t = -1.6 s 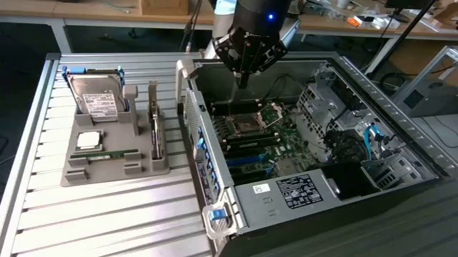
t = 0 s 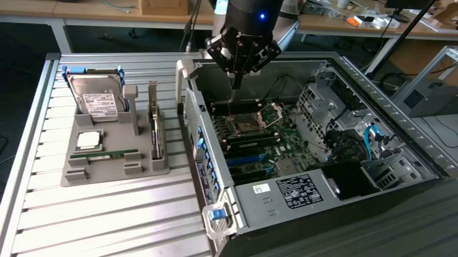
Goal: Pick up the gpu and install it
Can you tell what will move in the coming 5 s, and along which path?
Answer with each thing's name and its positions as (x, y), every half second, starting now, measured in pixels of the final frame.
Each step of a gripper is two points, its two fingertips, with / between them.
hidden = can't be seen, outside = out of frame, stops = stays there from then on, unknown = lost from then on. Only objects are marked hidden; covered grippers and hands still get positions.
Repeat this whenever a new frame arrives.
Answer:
gripper: (234, 85)/(234, 85) (233, 85)/(233, 85) (231, 85)/(231, 85) (230, 85)/(230, 85) (229, 85)/(229, 85) (228, 86)/(228, 86) (227, 86)/(227, 86) (225, 86)/(225, 86) (223, 86)/(223, 86) stops

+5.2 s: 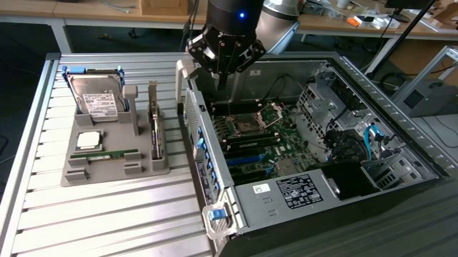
gripper: (220, 86)/(219, 86) (218, 86)/(218, 86) (217, 86)/(216, 86) (215, 86)/(215, 86) (214, 86)/(213, 86) (212, 86)/(212, 86) (210, 87)/(209, 87) (208, 87)/(208, 87) (207, 87)/(206, 87) stops

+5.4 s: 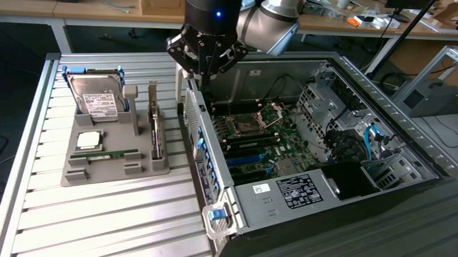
gripper: (203, 87)/(203, 87) (203, 87)/(202, 87) (201, 87)/(201, 87) (200, 87)/(200, 87) (199, 87)/(198, 87) (197, 87)/(197, 87) (196, 87)/(195, 87) (194, 87)/(194, 87) stops

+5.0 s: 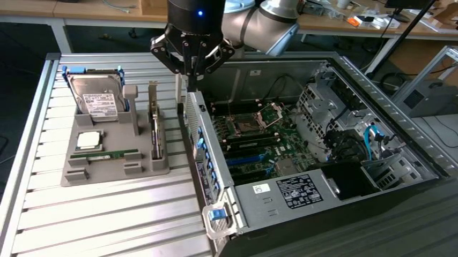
gripper: (191, 88)/(191, 88) (189, 88)/(189, 88) (187, 88)/(187, 88) (185, 88)/(185, 88) (184, 88)/(183, 88) (182, 88)/(182, 88) (180, 88)/(180, 88) (179, 88)/(178, 88) (177, 88)/(177, 88) stops

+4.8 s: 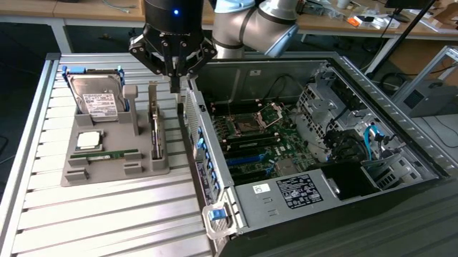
gripper: (175, 89)/(174, 89) (173, 89)/(172, 89) (170, 89)/(170, 89) (168, 89)/(168, 89) (166, 89)/(165, 89) (164, 89)/(164, 89) (162, 89)/(162, 89) (161, 89)/(161, 89) (159, 89)/(159, 89) stops

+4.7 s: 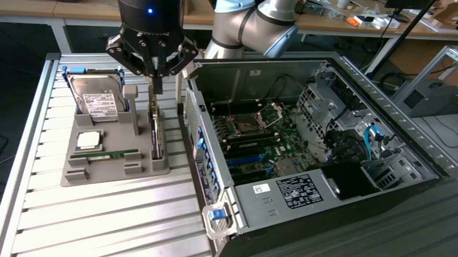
gripper: (158, 90)/(157, 90) (157, 90)/(156, 90) (156, 90)/(155, 90) (154, 90)/(154, 90) (153, 90)/(153, 90) (151, 90)/(151, 90) (150, 90)/(149, 90) (148, 90)/(147, 90) (145, 90)/(145, 90) stops

